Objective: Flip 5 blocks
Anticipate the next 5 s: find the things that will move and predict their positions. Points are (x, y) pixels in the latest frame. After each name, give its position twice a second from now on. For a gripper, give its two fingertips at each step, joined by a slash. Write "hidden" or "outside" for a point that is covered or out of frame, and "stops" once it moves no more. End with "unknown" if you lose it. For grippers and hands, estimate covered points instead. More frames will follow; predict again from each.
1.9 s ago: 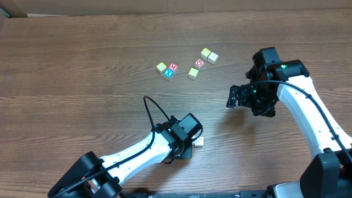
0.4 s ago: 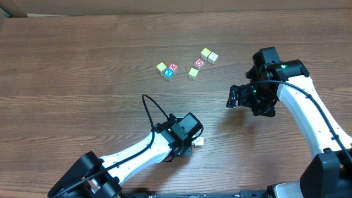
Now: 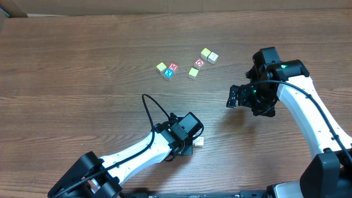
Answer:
robot's left gripper: (182, 147)/(182, 147) (179, 148)/(179, 148) (158, 135)/(159, 135) (151, 131)/(153, 131) stops
robot's right gripper: (228, 106)/(253, 112) (228, 106)/(253, 112) (223, 127)/(223, 127) (201, 154)/(201, 154) (198, 160)/(198, 160) (198, 153)/(198, 153) (197, 153)/(197, 153) (197, 152)/(198, 152) (198, 151)/(198, 151) stops

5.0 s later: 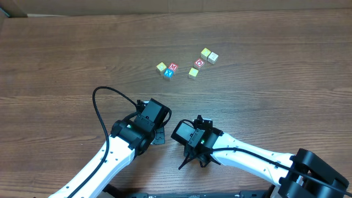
robot's left gripper: (151, 132)/(153, 132) (151, 132)/(153, 132) (151, 132)/(153, 132) (151, 132)/(153, 132) (153, 134)/(155, 133) (161, 135)/(162, 135) (167, 134)/(167, 134) (168, 135)/(169, 135) (169, 134)/(170, 135) (172, 137)/(172, 137) (173, 138)/(173, 138)
robot's right gripper: (198, 149)/(198, 149) (198, 148)/(198, 148) (198, 148)/(198, 148) (201, 145)/(201, 145) (211, 141)/(212, 141) (213, 146)/(214, 146) (216, 147)/(216, 147) (212, 146)/(212, 146) (212, 139)/(212, 139) (209, 141)/(209, 141) (204, 143)/(204, 143)

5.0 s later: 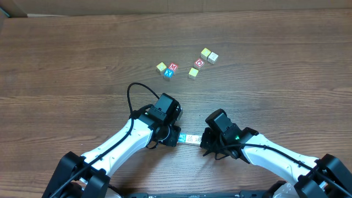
robot's right gripper: (204, 143)/(204, 143) (204, 142)/(204, 142) (204, 142)/(204, 142) (203, 143)/(203, 143) (203, 144)/(203, 144) (202, 145)/(202, 145) (202, 148)/(202, 148) stops

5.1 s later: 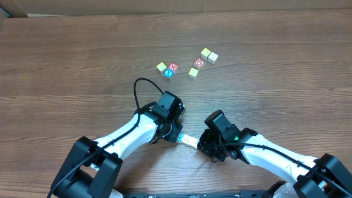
robot's left gripper: (174, 132)/(174, 133) (173, 132)/(174, 132) (173, 132)/(173, 132) (175, 130)/(175, 130) (176, 128)/(176, 128) (175, 128)/(175, 128) (175, 129)/(175, 129) (175, 129)/(175, 129) (175, 128)/(175, 128) (175, 127)/(175, 127) (179, 124)/(179, 124)
robot's right gripper: (199, 149)/(199, 149) (196, 151)/(196, 151) (195, 152)/(195, 152) (195, 152)/(195, 152) (193, 154)/(193, 155) (193, 156)/(193, 156) (195, 152)/(195, 152) (195, 150)/(195, 150) (194, 148)/(194, 148) (193, 150)/(193, 150) (193, 152)/(193, 152)

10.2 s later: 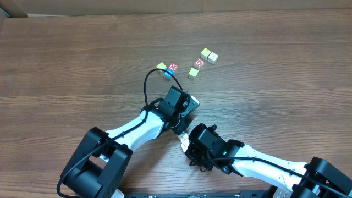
white picture block: (186, 147) (186, 147) (186, 147) (186, 148) (185, 148) (185, 148) (184, 148) (182, 149) stops
robot's left gripper: (184, 120)/(184, 120) (186, 121)/(186, 121) (186, 121)/(186, 121) (186, 121)/(186, 121) (187, 120)/(187, 120) (187, 120)/(187, 120) (189, 120)/(189, 120) (190, 120)/(190, 120) (194, 123)/(194, 123) (194, 123)/(194, 123) (186, 115)/(186, 115)

